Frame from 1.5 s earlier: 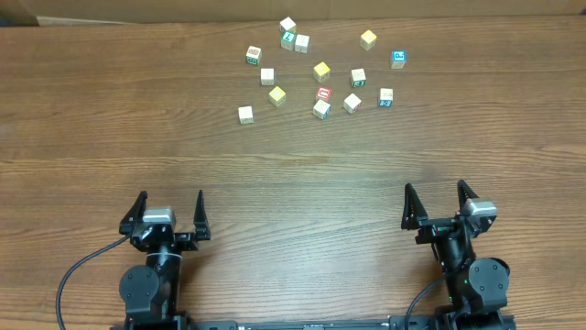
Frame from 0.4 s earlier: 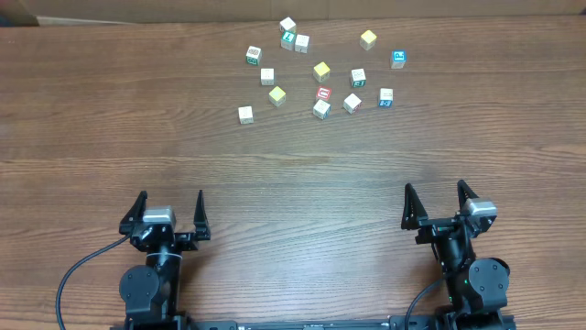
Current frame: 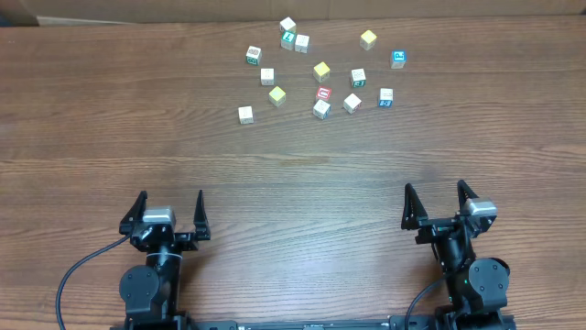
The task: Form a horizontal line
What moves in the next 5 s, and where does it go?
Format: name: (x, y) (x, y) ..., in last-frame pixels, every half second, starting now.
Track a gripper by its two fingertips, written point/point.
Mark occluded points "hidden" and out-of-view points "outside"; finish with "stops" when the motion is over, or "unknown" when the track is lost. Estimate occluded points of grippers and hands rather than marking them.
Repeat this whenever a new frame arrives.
robot's left gripper: (147, 193)/(197, 193) (145, 192)/(196, 191) (166, 188)/(219, 204) (153, 174)/(211, 191) (189, 148)/(234, 166) (209, 138)/(246, 146) (204, 91)/(254, 92) (223, 120)/(264, 114) (231, 120)/(265, 113) (231, 112)/(257, 108) (240, 116)/(247, 115)

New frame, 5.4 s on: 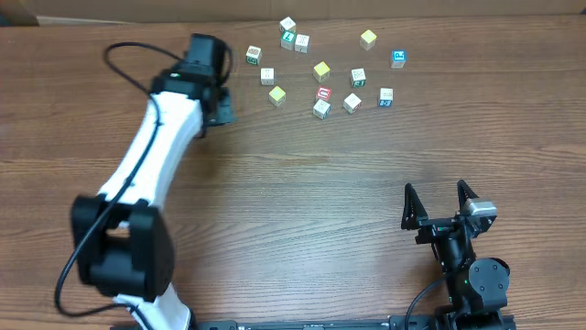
robot's left gripper: (201, 115)/(210, 114) (179, 156)/(188, 154) (157, 171)/(166, 169) (166, 170)/(174, 170) (149, 170)/(188, 173) (175, 50)/(226, 57) (262, 71)/(299, 82) (273, 94)/(289, 99) (268, 110)/(273, 112) (211, 128)/(218, 130) (218, 179)/(224, 179)
robot's right gripper: (411, 185)/(458, 181) (411, 185)/(458, 181) (411, 185)/(458, 181) (411, 185)/(458, 181) (411, 185)/(458, 181) (411, 185)/(458, 181) (411, 185)/(458, 181) (411, 185)/(458, 181) (411, 185)/(458, 181) (411, 185)/(458, 181) (401, 189)/(445, 181)

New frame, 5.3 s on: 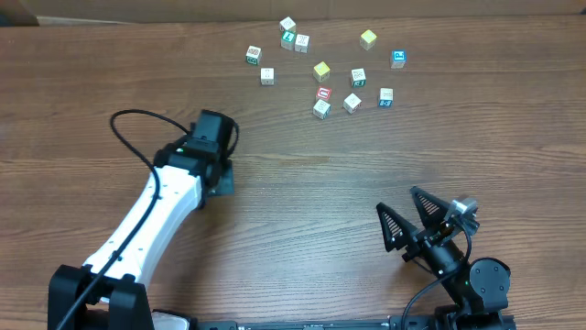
robot's left gripper: (204, 181)/(210, 181) (192, 175)/(198, 175) (187, 168)/(193, 168) (186, 171)/(199, 172) (184, 174)/(203, 174) (174, 208)/(218, 205) (153, 179)/(204, 174) (130, 146)/(189, 140) (130, 133)/(187, 126) (132, 123)/(188, 117) (131, 123)/(187, 117)
robot's right gripper: (381, 204)/(412, 189) (370, 211)/(395, 199) (367, 213)/(391, 202) (367, 214)/(391, 203) (367, 214)/(391, 203) (364, 224)/(389, 217) (379, 191)/(414, 197) (357, 138)/(392, 149) (319, 113)/(358, 120) (311, 101)/(341, 112) (317, 107)/(333, 113)

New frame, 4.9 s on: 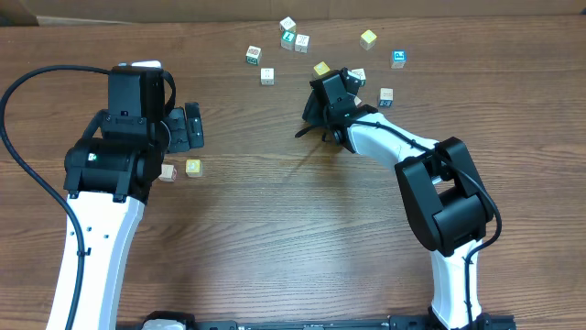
robot's left gripper: (132, 123)/(188, 117) (129, 122)/(185, 115) (97, 84)/(163, 73) (61, 86)/(129, 68) (67, 85)/(133, 66) (67, 85)/(133, 66) (67, 85)/(133, 66) (68, 89)/(134, 70) (71, 98)/(137, 80) (96, 105)/(159, 90) (128, 99)/(184, 86)
robot's right gripper: (313, 105)/(336, 114) (321, 110)/(329, 112) (307, 131)/(315, 132) (249, 160)/(257, 158) (220, 158)/(228, 156) (214, 163)/(222, 162) (215, 164)/(225, 164) (200, 165)/(239, 166) (245, 136)/(284, 145) (295, 111)/(338, 121) (342, 59)/(383, 67)

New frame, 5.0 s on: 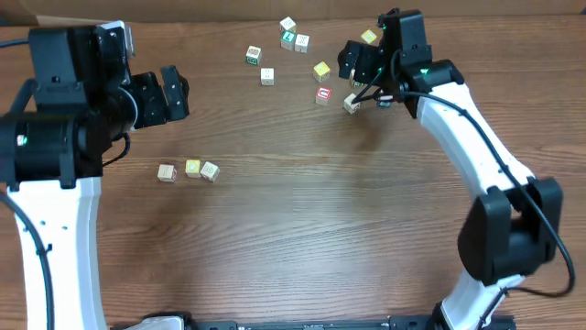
robot's left gripper: (129, 98)/(184, 86) (131, 92)/(186, 80) (131, 92)/(186, 80) (126, 93)/(181, 80) (126, 93)/(181, 80) (125, 93)/(181, 80) (110, 62)/(169, 52) (42, 81)/(105, 60) (52, 100)/(114, 79) stops
robot's right gripper: (343, 58)/(383, 66) (335, 72)/(369, 77) (357, 73)/(366, 73) (346, 54)/(376, 55) (350, 75)/(370, 75) (356, 79)/(363, 79) (353, 61)/(361, 61) (271, 135)/(279, 134) (239, 169)/(246, 167) (235, 174)/(242, 174) (222, 182)/(240, 179)

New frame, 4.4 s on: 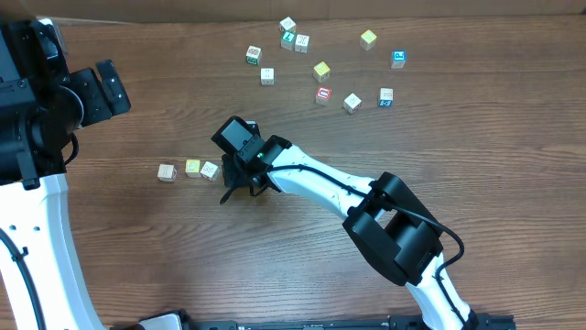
robot's left gripper: (54, 103)/(115, 82) (54, 103)/(115, 83) (54, 103)/(116, 83) (54, 103)/(116, 83) (56, 106)/(117, 86) (80, 108)/(106, 100) (119, 138)/(119, 137) (136, 175)/(136, 175) (143, 165)/(143, 165) (153, 166)/(153, 166) (160, 166)/(160, 166)
robot's right gripper: (235, 173)/(242, 173) (226, 180)/(235, 179) (218, 185)/(248, 181) (254, 211)/(266, 209) (246, 194)/(246, 194) (247, 187)/(247, 187) (249, 187)/(249, 187) (249, 186)/(249, 186) (249, 186)/(249, 186) (248, 183)/(248, 183) (240, 184)/(240, 184)

